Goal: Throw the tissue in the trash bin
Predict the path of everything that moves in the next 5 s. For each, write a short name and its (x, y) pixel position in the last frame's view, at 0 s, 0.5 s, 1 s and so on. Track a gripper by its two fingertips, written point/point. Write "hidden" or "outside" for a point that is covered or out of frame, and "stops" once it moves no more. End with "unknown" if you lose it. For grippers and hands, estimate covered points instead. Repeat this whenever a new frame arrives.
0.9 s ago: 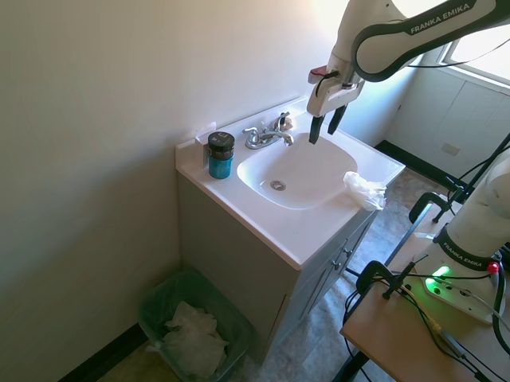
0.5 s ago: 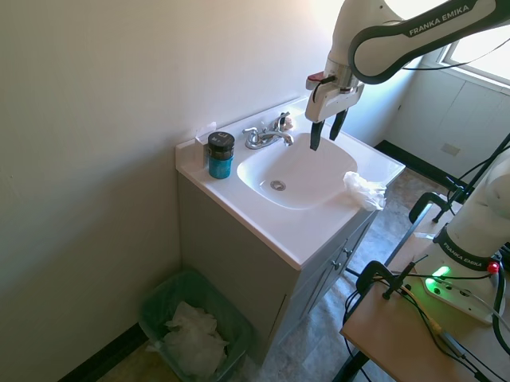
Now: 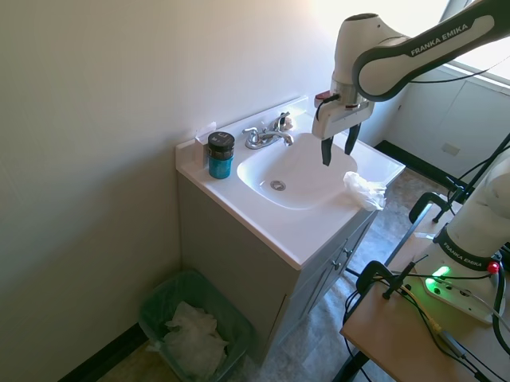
crumpled white tissue: (365, 191) (365, 191) (365, 191) (366, 191) (367, 191) (339, 187) (311, 182) (281, 181) (223, 220) (202, 249) (198, 294)
gripper: (348, 151)/(328, 162) (367, 165)/(347, 176) (368, 175)/(349, 186) (368, 178)/(349, 189) (362, 181)/(351, 187) (355, 184)/(352, 186) (336, 168)/(336, 168) (271, 163)/(271, 163) (205, 207)/(205, 207) (192, 227)/(192, 227) (198, 225)/(192, 230)

